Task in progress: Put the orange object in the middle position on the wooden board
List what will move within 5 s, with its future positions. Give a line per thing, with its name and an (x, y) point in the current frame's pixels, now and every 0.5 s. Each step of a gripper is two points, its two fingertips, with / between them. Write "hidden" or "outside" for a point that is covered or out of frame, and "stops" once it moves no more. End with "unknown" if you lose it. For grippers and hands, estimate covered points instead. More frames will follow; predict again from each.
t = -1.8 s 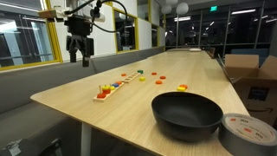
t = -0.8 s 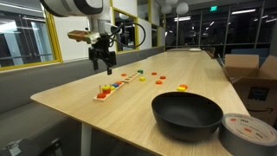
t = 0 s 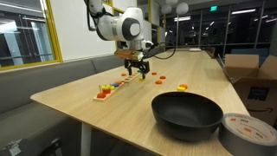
gripper: (143, 79)/(131, 76) (157, 73)/(144, 72) (165, 74)/(152, 74) (169, 80)/(156, 80) (169, 82)/(156, 80) (165, 82)/(154, 79) (166, 82)/(154, 79) (168, 81)/(157, 78) (169, 81)/(158, 78) (169, 81)/(157, 77) (167, 83)/(155, 80)

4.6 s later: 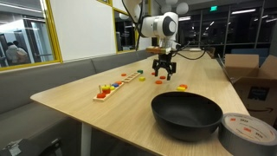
orange disc: (159, 82) (159, 82) (158, 82) (158, 82) (154, 79) (145, 71) (131, 71) (121, 71) (113, 75) (108, 79) (105, 82)
gripper: (169, 81)/(157, 77) (166, 84)/(154, 81) (165, 85)/(155, 81) (161, 84)/(156, 82) (158, 81)/(152, 79) (148, 72)/(143, 71) (134, 73)/(129, 71) (124, 73)/(120, 71) (117, 76)/(112, 75) (111, 81)/(107, 79) (108, 84)/(104, 82)

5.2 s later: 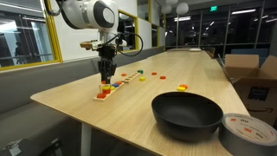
orange disc: (104, 82) (105, 82) (106, 82) (108, 82) (111, 82) (113, 82) (113, 82) (112, 82) (112, 82) stops
gripper: (108, 84)/(104, 82) (109, 83)/(105, 81) (109, 84)/(106, 82) (111, 84)/(107, 82) (114, 84)/(110, 82) (117, 84)/(113, 82) (116, 84)/(112, 82) (116, 84)/(112, 82) (115, 84)/(111, 82) stops

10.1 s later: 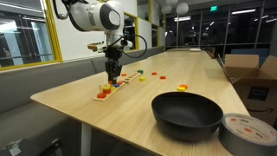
gripper: (114, 84)/(111, 82) (112, 84)/(109, 82) (111, 85)/(107, 83) (111, 88)/(104, 84) (111, 88)/(105, 83) (115, 81)/(109, 77) (121, 81)/(114, 78) (120, 83)/(113, 79) (119, 84)/(112, 80) (117, 85)/(110, 81) (114, 85)/(107, 82)

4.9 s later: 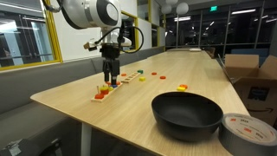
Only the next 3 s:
gripper: (114, 85)/(107, 82) (112, 87)/(105, 84) (110, 89)/(104, 86) (122, 75)/(116, 73) (121, 55)/(111, 52) (135, 40)/(120, 39) (147, 32)/(128, 31)

